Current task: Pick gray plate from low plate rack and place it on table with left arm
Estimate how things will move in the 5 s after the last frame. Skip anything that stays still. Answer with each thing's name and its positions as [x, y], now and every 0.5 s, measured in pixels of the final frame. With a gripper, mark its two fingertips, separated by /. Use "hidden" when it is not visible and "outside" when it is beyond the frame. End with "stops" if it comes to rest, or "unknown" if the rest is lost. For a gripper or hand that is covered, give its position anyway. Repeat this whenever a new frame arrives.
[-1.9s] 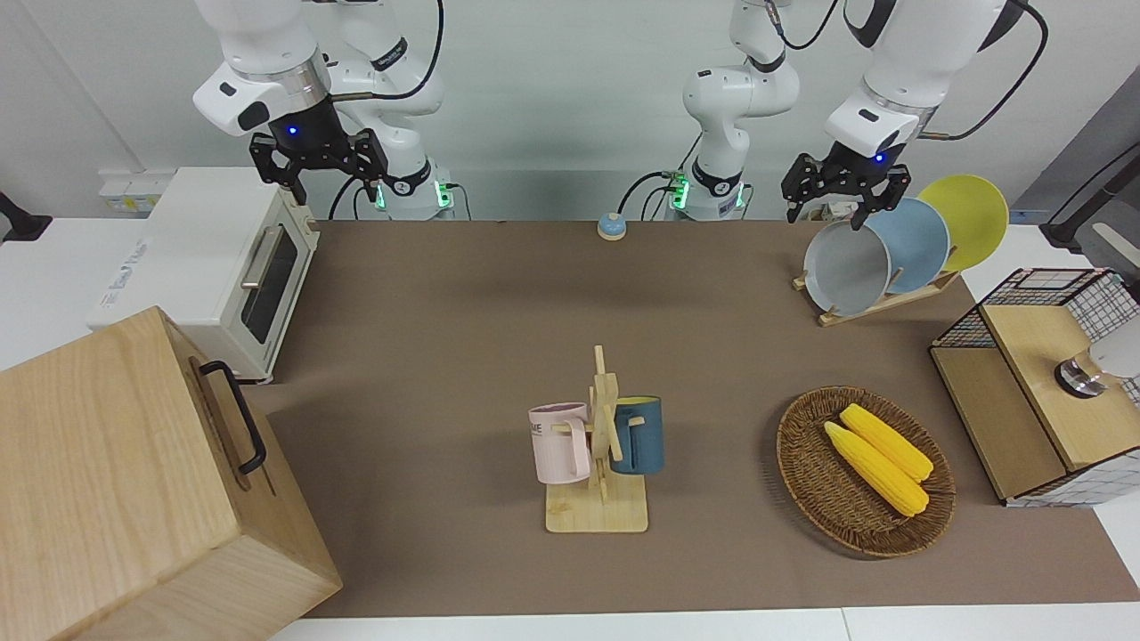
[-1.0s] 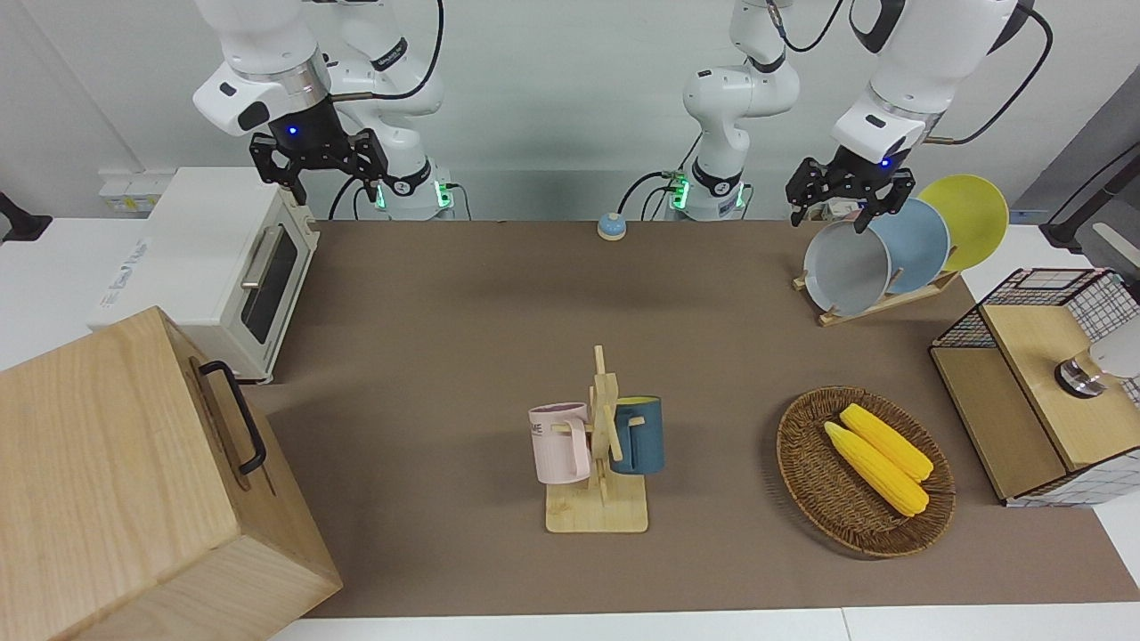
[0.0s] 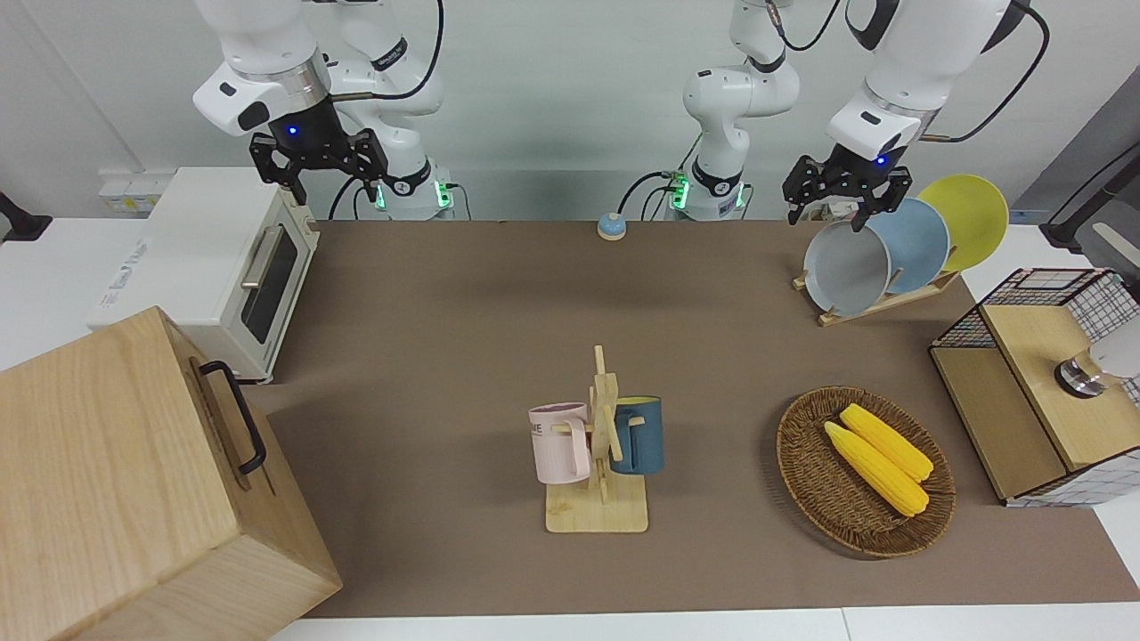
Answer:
robot's left gripper: [795, 219]/[854, 225] [811, 217]/[869, 220] [860, 214]/[918, 217] [922, 210]/[983, 213] [921, 224]/[977, 228] [896, 246]/[948, 249] [870, 251]/[919, 253] [855, 262]/[901, 264] [853, 264]/[891, 266] [865, 267]/[872, 268] [865, 263]/[871, 263]

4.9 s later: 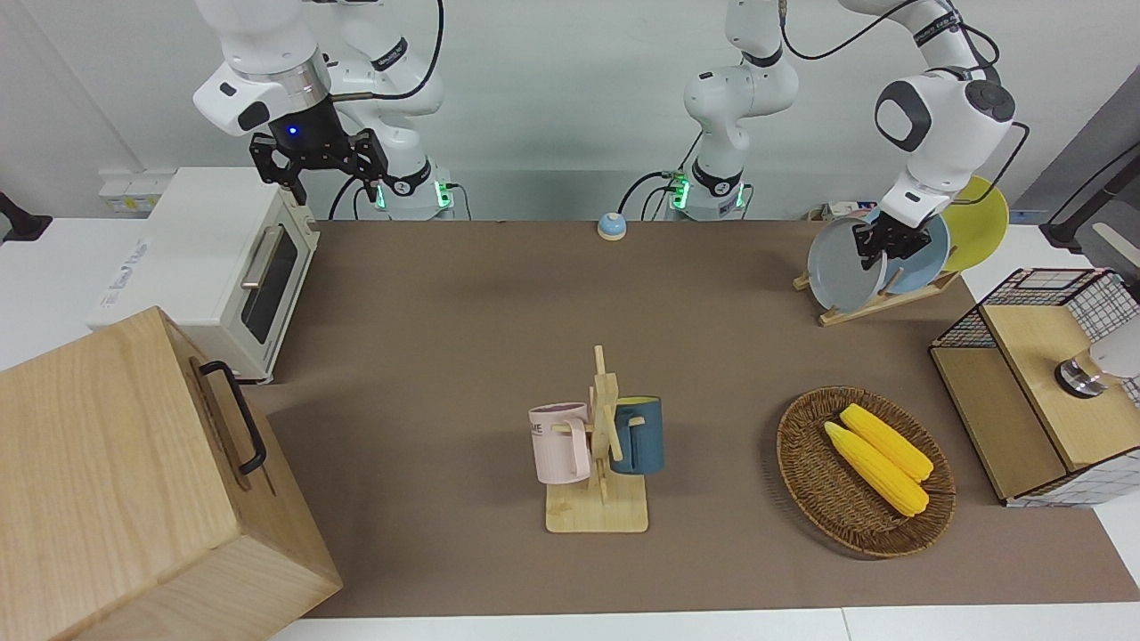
gray plate: [848, 265] [850, 259] [838, 222] [825, 184] [807, 185] [788, 188] [765, 214] [753, 230] [742, 245] [731, 263] [726, 271]
robot's left gripper: [864, 264]/[871, 264] [857, 248]/[863, 248] [856, 219]/[862, 219] [848, 183]/[853, 183] [816, 185]/[822, 186] [799, 202]/[804, 203] [785, 227]/[788, 228] [768, 245]/[772, 246] [754, 263]/[757, 265] [746, 277]/[749, 278] [740, 279]/[746, 282]

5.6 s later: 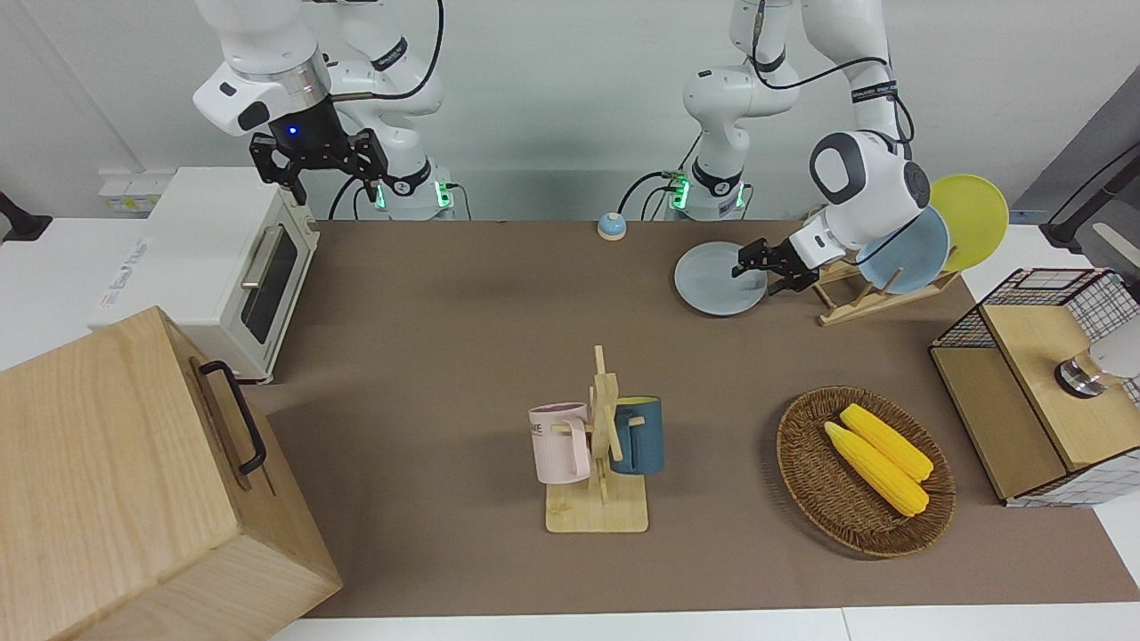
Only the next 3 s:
robot's left gripper: [736, 274]/[769, 290] [760, 277]/[798, 293] [801, 253]/[848, 268] [839, 205]/[894, 218] [840, 185]/[898, 197] [823, 198]/[882, 209] [814, 210]/[872, 221]

